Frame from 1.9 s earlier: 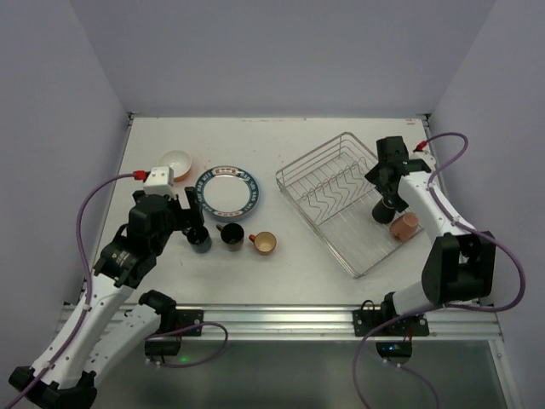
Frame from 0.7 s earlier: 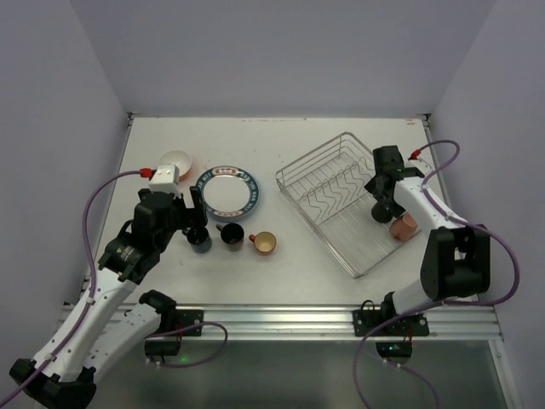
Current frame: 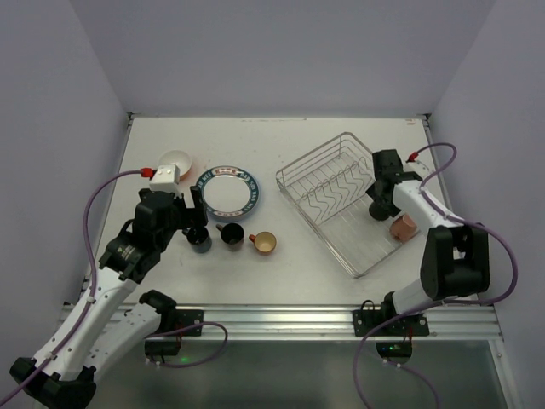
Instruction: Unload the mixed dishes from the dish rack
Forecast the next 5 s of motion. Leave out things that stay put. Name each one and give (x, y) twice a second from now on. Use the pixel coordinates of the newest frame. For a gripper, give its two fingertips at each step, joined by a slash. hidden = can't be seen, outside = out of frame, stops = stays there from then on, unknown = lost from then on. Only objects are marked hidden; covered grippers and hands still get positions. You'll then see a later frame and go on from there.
dark brown mug: (381, 209) (376, 207) (360, 191) (346, 198) (340, 203) (321, 203) (261, 191) hidden (165, 227) (164, 232) (164, 232)
robot's left gripper: (173, 205)/(205, 204) (174, 205)/(205, 204) (244, 193)/(264, 205) (320, 208)/(323, 238) (344, 221)/(344, 221) (340, 222)/(340, 222) (254, 195)/(255, 195) (163, 206)/(164, 206) (178, 230)/(179, 230) (175, 235)/(178, 234) (163, 221)/(182, 217)
robot's right gripper: (378, 197)/(391, 210) (374, 196)/(387, 208) (359, 184)/(370, 196) (348, 194)/(351, 202) (344, 203)/(345, 207) (342, 202)/(348, 206) (360, 192)/(382, 201) (366, 194)/(392, 202) (362, 198)/(389, 203) (358, 202)/(385, 204) (357, 202)/(385, 204)

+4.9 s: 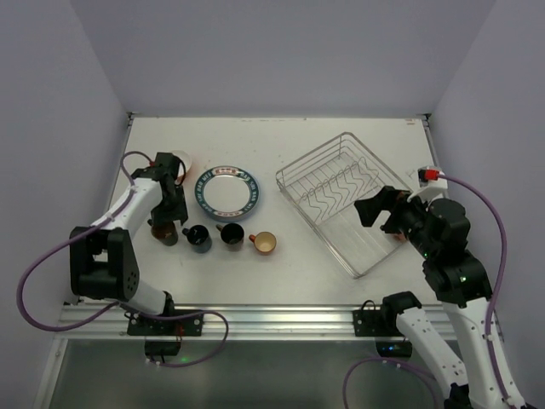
pink mug with white interior: (404, 227) (404, 227) (404, 227) (404, 227) (403, 226) (400, 226) (397, 226) (388, 214) (367, 198) (350, 199) (346, 204)
robot's left gripper: (166, 227)/(181, 224) (140, 192)/(173, 182) (149, 205)/(181, 197) (160, 205)/(192, 200) (162, 205)/(194, 201) (164, 205)/(196, 202) (164, 205)/(196, 202) (167, 205)/(199, 203) (242, 187)/(260, 199) (305, 199)/(313, 227) (344, 223)/(345, 229)
robot's right gripper: (357, 202)/(385, 204) (363, 196)/(391, 204) (388, 193)/(412, 213) (401, 198)/(424, 220) (397, 206)/(417, 225) (394, 211)/(412, 227) (394, 215)/(408, 228) (387, 206)/(402, 220) (366, 192)/(378, 203) (352, 197)/(355, 204) (348, 209)/(345, 214)

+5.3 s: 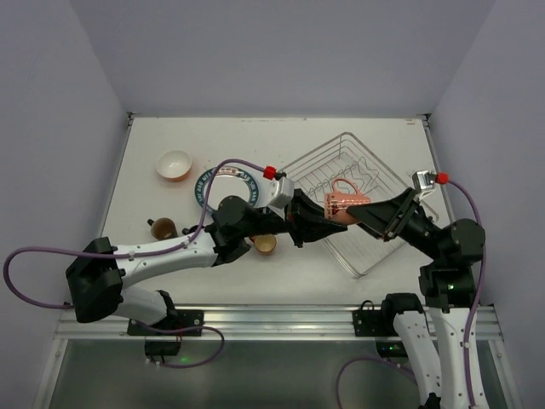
pink mug with white interior: (346, 205) (309, 225) (273, 245) (257, 261) (251, 268) (241, 265) (232, 262) stops
robot's left gripper: (347, 224)/(347, 227) (312, 236)/(313, 238) (260, 259)/(262, 260) (259, 276)/(261, 277) (253, 274)/(263, 280) (239, 227)/(269, 239) (234, 230)/(263, 241) (225, 234)/(254, 245) (216, 215)/(246, 221) (219, 215)/(246, 221) (222, 222)/(246, 228)
robot's right gripper: (348, 210)/(346, 214) (349, 200)/(362, 209) (370, 197)/(394, 208) (370, 198)/(395, 209) (369, 199)/(394, 209) (369, 200)/(396, 208) (373, 199)/(400, 208) (371, 200)/(398, 208) stops

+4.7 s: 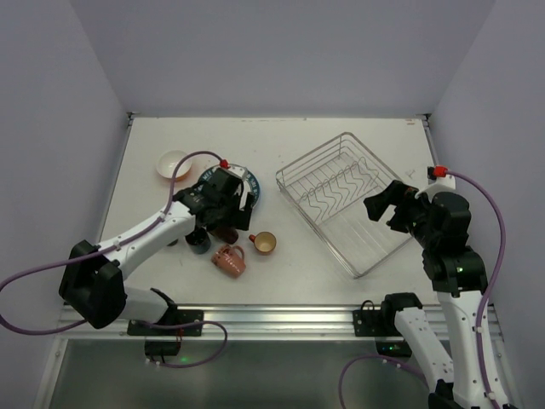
glossy brown mug with black interior: (224, 233) (224, 233) (226, 233) (228, 233) (231, 233) (235, 233) (236, 232) (236, 232) (236, 232) hidden hidden
robot's left gripper: (221, 218)/(247, 224) (223, 223)/(247, 228) (226, 225)/(248, 231) (230, 227)/(250, 233) (236, 233)/(255, 240) (235, 230)/(261, 240) (220, 222)/(249, 233) (206, 240)/(235, 248) (213, 251)/(241, 258) (223, 254)/(247, 262) (228, 259)/(243, 263)
robot's right gripper: (367, 199)/(394, 207) (367, 199)/(394, 207) (367, 200)/(394, 207) (367, 200)/(394, 207) (367, 200)/(394, 207) (367, 200)/(394, 208) (365, 200)/(392, 208) (363, 203)/(390, 208) (361, 207)/(387, 210) stops

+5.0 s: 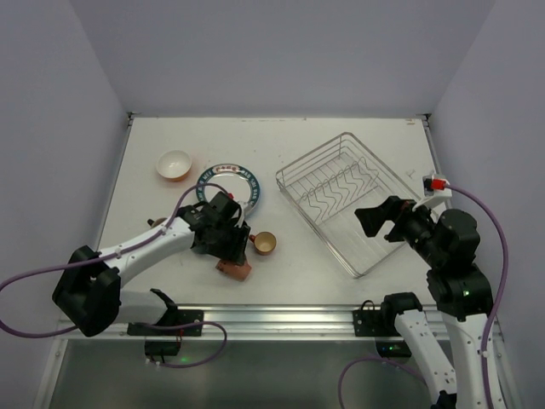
pink mug with white interior: (234, 267) (240, 275) (242, 277) (243, 280) (244, 274) (245, 269) (246, 265) stops
robot's left gripper: (228, 259)/(243, 263) (236, 268)/(248, 271) (239, 269)/(249, 271) (245, 274)/(252, 276) (253, 276)/(254, 277) (251, 271)/(253, 272) (254, 264)/(256, 264) (256, 265)/(258, 265) (253, 262)/(264, 265) (248, 248)/(279, 255) (213, 191)/(247, 190)
robot's right gripper: (358, 210)/(384, 210) (358, 212)/(384, 211) (357, 212)/(383, 211) (358, 213)/(384, 211) (357, 215)/(382, 212) (356, 215)/(382, 212) (356, 215)/(381, 212) (356, 215)/(381, 212) (355, 214)/(381, 212) (352, 212)/(377, 210) (368, 189)/(398, 194)

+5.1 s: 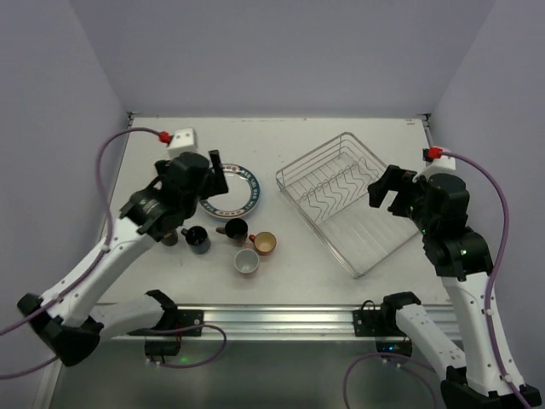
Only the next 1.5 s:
robot's left gripper: (188, 182)/(221, 176) (140, 207)/(175, 198) (119, 209)/(153, 196) (106, 211)/(145, 205)
robot's right gripper: (371, 187)/(402, 192) (397, 206)/(431, 209) (403, 217)/(440, 219) (402, 222)/(438, 221)

